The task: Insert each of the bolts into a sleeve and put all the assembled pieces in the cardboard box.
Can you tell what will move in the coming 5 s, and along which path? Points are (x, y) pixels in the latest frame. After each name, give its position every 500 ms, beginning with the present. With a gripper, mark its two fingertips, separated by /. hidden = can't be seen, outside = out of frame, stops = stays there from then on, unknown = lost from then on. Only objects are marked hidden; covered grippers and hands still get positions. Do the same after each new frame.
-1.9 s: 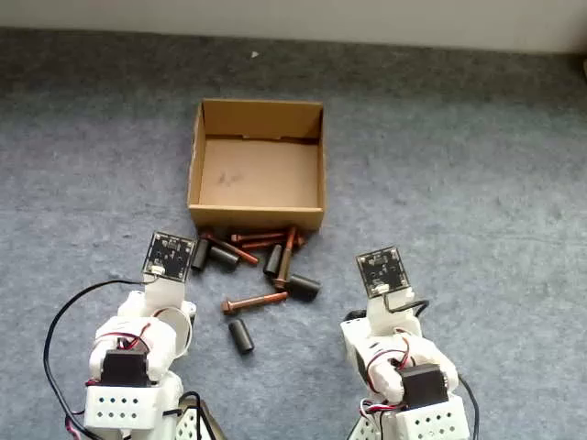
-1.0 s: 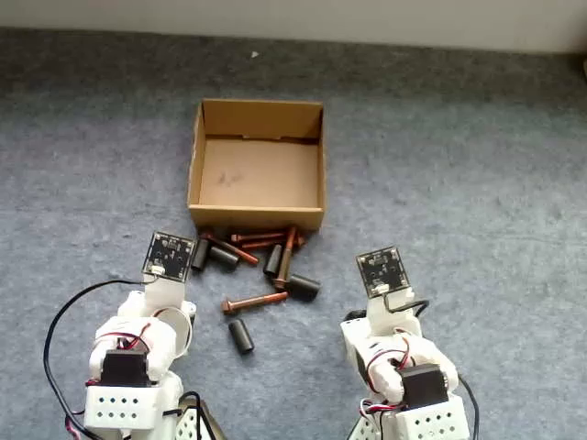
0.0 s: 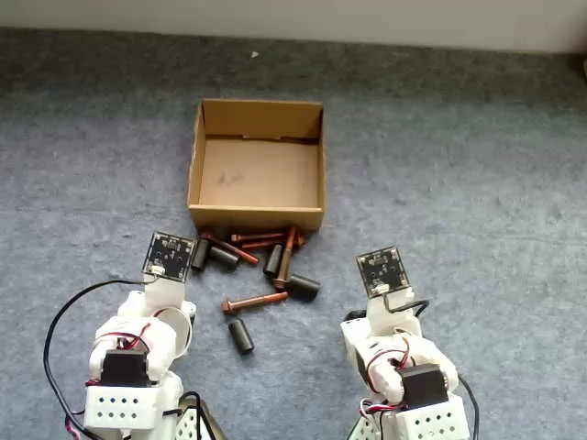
black sleeve: (303, 287) (303, 287) (303, 287) hidden hidden hidden hidden hidden hidden (384, 252) (384, 252)
left gripper: (165, 309)/(172, 310) (151, 308)/(157, 309) (143, 308)/(149, 309) (141, 309)/(148, 310) (140, 310)/(147, 311) (140, 310)/(147, 311) (140, 310)/(147, 311) (146, 305)/(152, 306) (173, 283)/(180, 285) (189, 265)/(196, 267) (158, 263)/(165, 265)
right gripper: (360, 313)/(368, 311) (383, 281)/(391, 280) (377, 258)/(387, 256) (320, 273)/(338, 262) (292, 292)/(313, 273) (303, 289)/(323, 272) (324, 276)/(343, 264) (345, 264)/(362, 258) (362, 259)/(380, 256) (375, 255)/(394, 255) (375, 255)/(394, 255)

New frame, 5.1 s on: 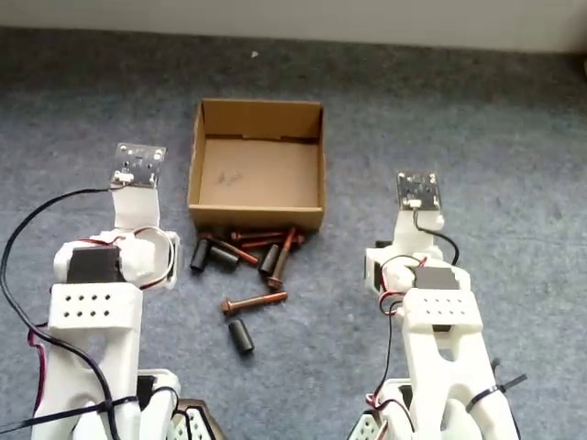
cardboard box: (258, 165) (258, 165) (258, 165) (258, 161) (259, 155) stops
copper bolt: (283, 258) (283, 258) (283, 258) (275, 260) (265, 262) (247, 263) (216, 264) (216, 264) (216, 264) hidden hidden
left gripper: (151, 263)/(159, 264) (205, 258)/(212, 260) (259, 254)/(266, 257) (263, 252)/(279, 256) (255, 250)/(281, 257) (233, 249)/(269, 253) (191, 249)/(237, 240) (171, 243)/(212, 247) (169, 245)/(197, 268) (190, 257)/(194, 292) (212, 256)/(212, 291)

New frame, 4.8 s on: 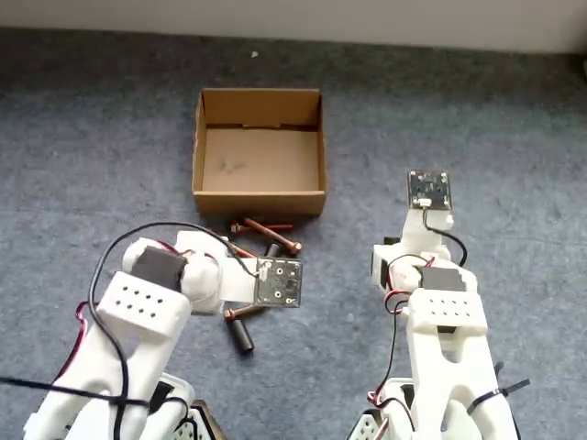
black sleeve: (392, 247) (392, 247) (392, 247) (392, 247) (392, 247) (392, 247) (392, 247) (392, 247) (382, 243) (356, 237) (310, 246)
copper bolt: hidden hidden (221, 257) (224, 252) (227, 247) hidden hidden hidden hidden (237, 194) (244, 201)
copper bolt: (230, 247) hidden hidden hidden hidden hidden hidden hidden (239, 233) stops
left gripper: (207, 260)/(209, 295) (218, 250)/(216, 285) (217, 246)/(216, 275) (223, 241)/(221, 266) (228, 238)/(227, 259) (238, 243)/(236, 257) (238, 236)/(241, 248) (239, 229)/(247, 239) (236, 213)/(249, 219) (229, 189)/(248, 194) (231, 185)/(255, 189)
right gripper: (382, 250)/(402, 250) (382, 250)/(402, 250) (382, 250)/(402, 250) (382, 250)/(402, 250) (382, 250)/(402, 250) (382, 250)/(402, 250) (382, 250)/(402, 250) (382, 250)/(402, 250) (370, 245)/(392, 247) (343, 240)/(366, 242) (298, 250)/(324, 246)

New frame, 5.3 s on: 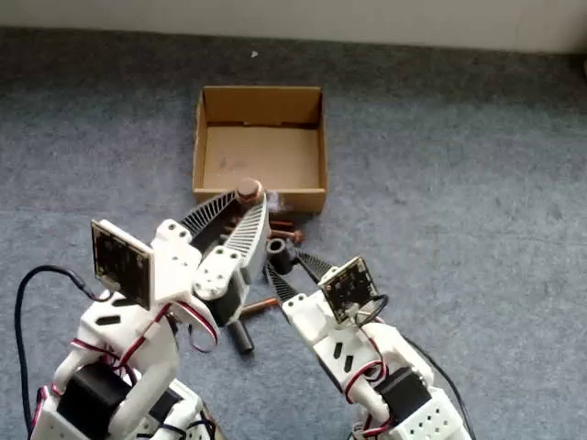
black sleeve: (279, 256) (270, 254) (268, 257) (269, 256) (273, 253) (276, 250) (283, 230) (294, 196) (304, 163) (297, 145) (300, 156)
copper bolt: (251, 208) (252, 227) (250, 225) (255, 231) (265, 238) (274, 245) (284, 229) (295, 196) (305, 163) (297, 146) (300, 157)
left gripper: (238, 192)/(265, 193) (235, 209)/(262, 212) (233, 206)/(259, 209) (232, 210)/(260, 214) (217, 211)/(254, 218) (203, 211)/(247, 222) (183, 225)/(222, 234) (158, 246)/(184, 251) (134, 268)/(145, 269) (129, 272)/(138, 272) (129, 272)/(138, 272)
right gripper: (267, 262)/(294, 252) (259, 268)/(282, 245) (256, 272)/(279, 248) (258, 269)/(279, 244) (260, 262)/(283, 242) (262, 255)/(287, 239) (270, 233)/(295, 221) (281, 202)/(306, 192) (291, 170)/(316, 163) (284, 151)/(308, 147) (289, 172)/(316, 167)

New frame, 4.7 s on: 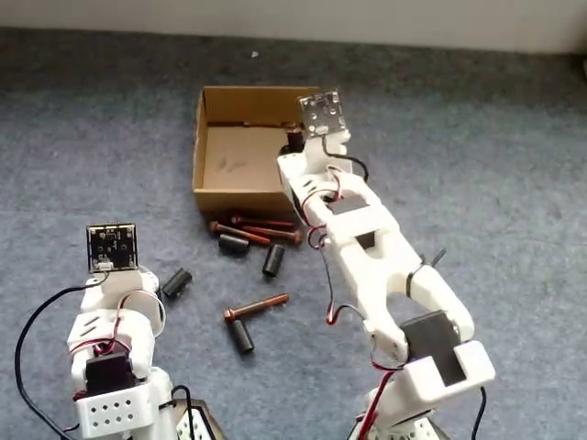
black sleeve: (295, 144) (304, 164) hidden hidden (308, 172) stops
black sleeve: (272, 260) (272, 260) (272, 260) (272, 260) hidden hidden (376, 225) (397, 221) (419, 220) (425, 221) (425, 221)
copper bolt: (295, 145) (304, 165) hidden hidden (307, 173) stops
left gripper: (129, 272)/(138, 272) (129, 272)/(138, 272) (129, 272)/(138, 272) (129, 272)/(138, 272) (130, 273)/(138, 273) (130, 273)/(138, 273) (122, 258)/(153, 266) (174, 240)/(211, 260) (246, 224)/(266, 249) (274, 220)/(283, 242) (282, 225)/(285, 242)
right gripper: (283, 149)/(305, 146) (294, 187)/(322, 180) (284, 227)/(315, 223) (264, 253)/(294, 253) (261, 255)/(285, 256) (295, 245)/(315, 246) (345, 229)/(367, 233) (383, 219)/(405, 228) (405, 217)/(426, 228) (411, 217)/(432, 228) (411, 217)/(432, 228)

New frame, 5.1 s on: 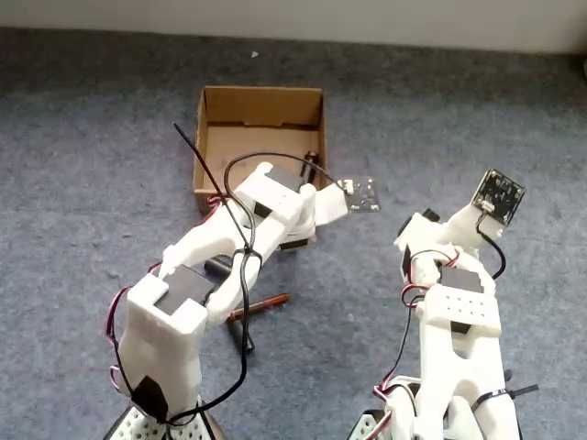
black sleeve: (425, 221) (425, 221) (402, 212) (355, 217) (280, 252) (271, 258) (261, 263) (259, 266) (287, 246) (302, 218) (285, 161)
copper bolt: hidden hidden hidden (227, 211) (220, 215) (229, 223) (238, 230) (247, 241) (285, 243) (303, 219) (286, 163)
left gripper: (283, 226)/(285, 242) (280, 224)/(286, 236) (251, 225)/(266, 233) (215, 199)/(238, 201) (205, 203)/(229, 203) (211, 209)/(236, 209) (218, 215)/(242, 215) (226, 225)/(255, 228) (168, 223)/(227, 226) (109, 250)/(174, 244) (99, 256)/(164, 247)
right gripper: (411, 217)/(432, 228) (411, 217)/(432, 228) (389, 210)/(410, 221) (341, 219)/(364, 225) (270, 260)/(296, 250) (260, 268)/(285, 253) (251, 275)/(273, 257) (250, 280)/(268, 257) (276, 253)/(300, 240) (290, 222)/(316, 212) (273, 169)/(297, 160)

